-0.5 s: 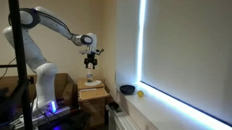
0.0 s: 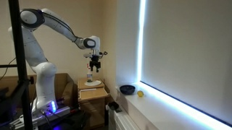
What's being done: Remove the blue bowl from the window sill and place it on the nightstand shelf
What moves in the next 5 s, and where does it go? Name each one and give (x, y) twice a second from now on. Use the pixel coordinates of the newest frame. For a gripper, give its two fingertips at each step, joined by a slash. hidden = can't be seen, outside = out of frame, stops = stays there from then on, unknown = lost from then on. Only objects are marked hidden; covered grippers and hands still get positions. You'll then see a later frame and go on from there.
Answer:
gripper: (98, 72)/(93, 71) (109, 80)/(105, 77) (115, 83)/(113, 80) (121, 87)/(122, 83) (120, 89)/(122, 85) (121, 92)/(124, 89) (122, 94)/(125, 91) (122, 94)/(124, 92) (124, 93)/(125, 92) (125, 92)/(125, 92) (122, 92)/(122, 91)

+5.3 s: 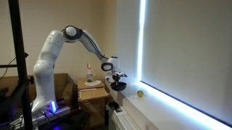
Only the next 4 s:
dark blue bowl: (119, 86) (113, 88) (99, 85) (96, 82) (92, 83) (89, 89) (88, 92) (89, 92) (90, 93)
gripper: (118, 90)/(118, 90) (114, 92)/(114, 91) (103, 87)/(103, 87) (101, 83)/(101, 83) (96, 85)/(96, 85) (90, 91)/(90, 90) (93, 95)/(93, 94) (93, 95)/(93, 94) (98, 94)/(96, 93)

